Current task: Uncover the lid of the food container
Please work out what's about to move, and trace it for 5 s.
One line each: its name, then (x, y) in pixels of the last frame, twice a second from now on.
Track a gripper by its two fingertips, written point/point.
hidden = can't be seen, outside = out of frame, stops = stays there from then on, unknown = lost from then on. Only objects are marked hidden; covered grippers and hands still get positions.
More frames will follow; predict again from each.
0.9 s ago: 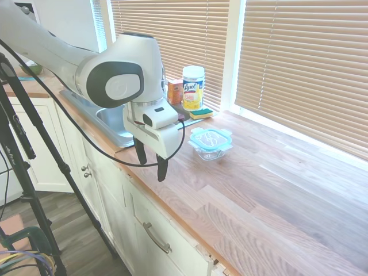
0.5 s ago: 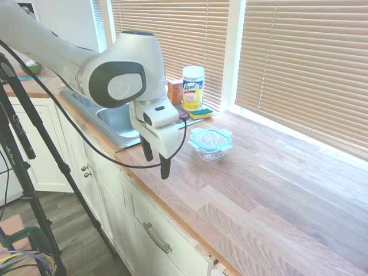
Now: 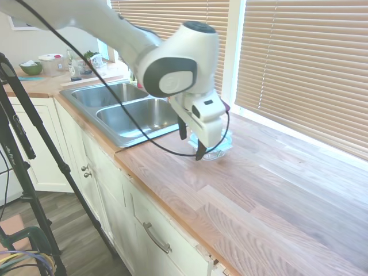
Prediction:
clear container lid with teal rim: (210, 139) (210, 139) (210, 139) (210, 139) (210, 139) (210, 139) (210, 138) (208, 130) (197, 123) (176, 129) (171, 131)
gripper: (199, 156)/(186, 139) (225, 158)/(214, 138) (226, 157)/(216, 137) (224, 159)/(215, 138) (219, 159)/(215, 143) (221, 152)/(219, 145) (222, 146)/(222, 146) (221, 136)/(221, 136) (200, 111)/(200, 111) (175, 109)/(175, 109) (152, 123)/(152, 123)

